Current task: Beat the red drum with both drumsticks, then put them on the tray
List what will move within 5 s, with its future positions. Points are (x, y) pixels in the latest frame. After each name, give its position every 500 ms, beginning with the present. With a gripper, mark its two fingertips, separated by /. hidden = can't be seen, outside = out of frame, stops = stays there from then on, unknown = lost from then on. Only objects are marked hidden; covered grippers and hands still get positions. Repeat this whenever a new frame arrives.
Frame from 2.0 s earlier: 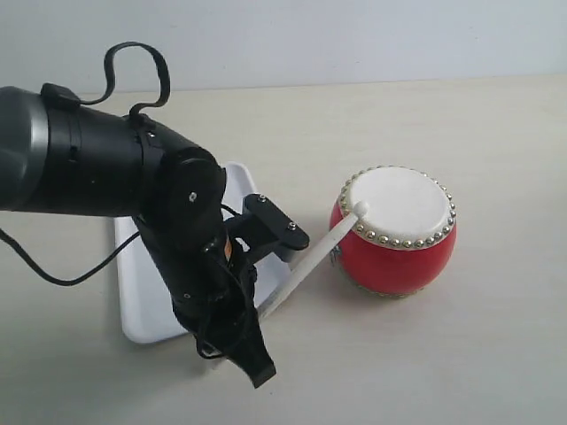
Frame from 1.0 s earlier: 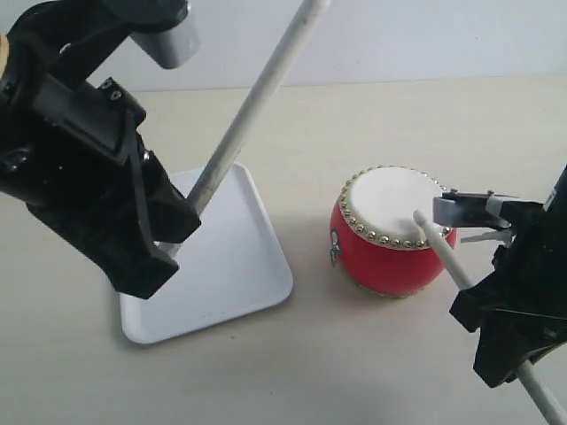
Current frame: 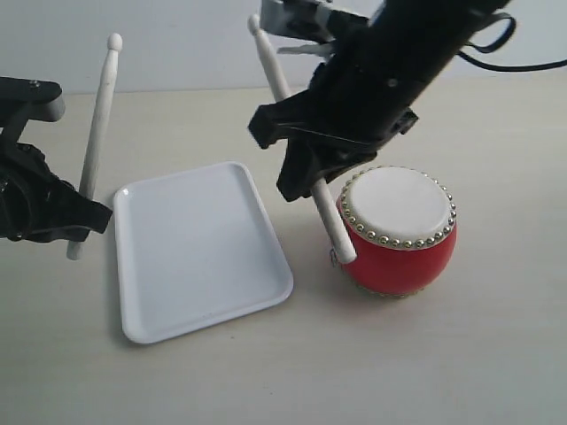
white wooden drumstick: (94, 147) (81, 144) (81, 138) (81, 137) (81, 137) (81, 137) (83, 134) (84, 132) (86, 132) (102, 133) (127, 135)
white wooden drumstick: (301, 139) (252, 173) (236, 210) (245, 227) (246, 227) (245, 238) (245, 240) (245, 240) (245, 240) (245, 237) (243, 233)
robot's left gripper: (72, 229)/(87, 233) (60, 224)/(75, 228) (62, 219)/(77, 223) (62, 218)/(77, 222) (62, 218)/(77, 222) (62, 218)/(77, 222) (65, 214)/(81, 217) (66, 214)/(82, 217) (68, 214)/(83, 217) (70, 214)/(85, 218) (93, 213)/(107, 216)
robot's right gripper: (281, 197)/(295, 194) (243, 213)/(255, 211) (228, 241)/(239, 238) (238, 257)/(249, 254) (241, 258)/(253, 256) (237, 260)/(257, 257) (219, 237)/(250, 232) (232, 236)/(260, 229) (234, 249)/(255, 244) (239, 235)/(252, 232) (222, 213)/(257, 205)

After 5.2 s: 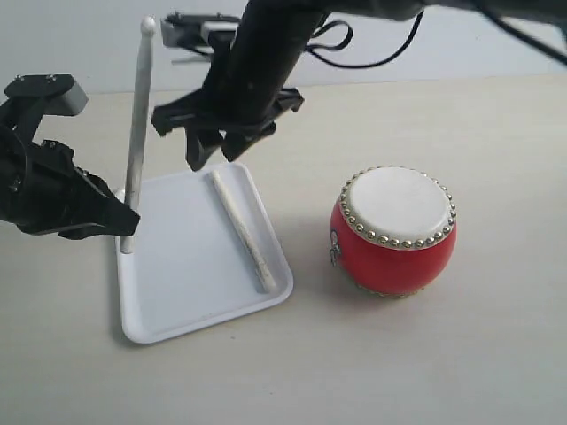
white wooden drumstick: (137, 135) (113, 96) (129, 95) (126, 85) (127, 86) (163, 158) (202, 245) (194, 247) (176, 248) (158, 256) (149, 258)
robot's left gripper: (123, 221)/(136, 225) (132, 181)/(140, 182) (156, 171)/(162, 171) (157, 147)/(162, 145) (146, 151)/(166, 143) (32, 131)/(33, 131) (27, 127)/(27, 126) (30, 127)/(31, 127) (32, 129)/(33, 129) stops
robot's right gripper: (191, 167)/(227, 159) (110, 109)/(144, 113) (104, 101)/(137, 103) (105, 103)/(122, 104) (101, 105)/(115, 107) (187, 216)/(201, 215) (197, 268)/(211, 268) (188, 271)/(202, 271) (186, 264)/(200, 264) (166, 238)/(199, 237) (197, 132)/(198, 132)

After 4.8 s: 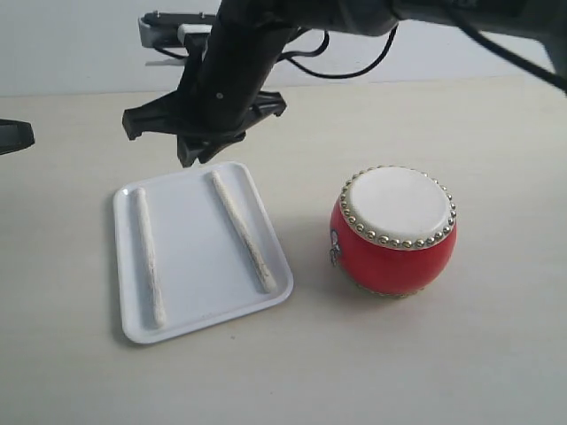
robot's left gripper: (33, 132)/(34, 132) (41, 145)/(42, 145) (49, 115)/(50, 115) (192, 174)/(192, 174) (205, 193)/(205, 193) (144, 157)/(144, 157) outside outside outside outside outside
robot's right gripper: (184, 162)/(200, 159) (206, 104)/(207, 103) (294, 71)/(294, 71) (342, 86)/(343, 85) (339, 81)/(340, 81) stops

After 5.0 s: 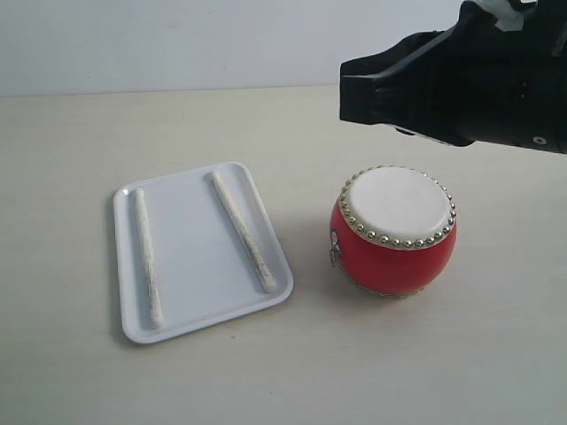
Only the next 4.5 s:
robot's right gripper: (339, 80)/(340, 80) (339, 80)/(340, 80) (339, 80)/(340, 80) (339, 80)/(340, 80) (390, 55)/(391, 55) outside outside outside stops

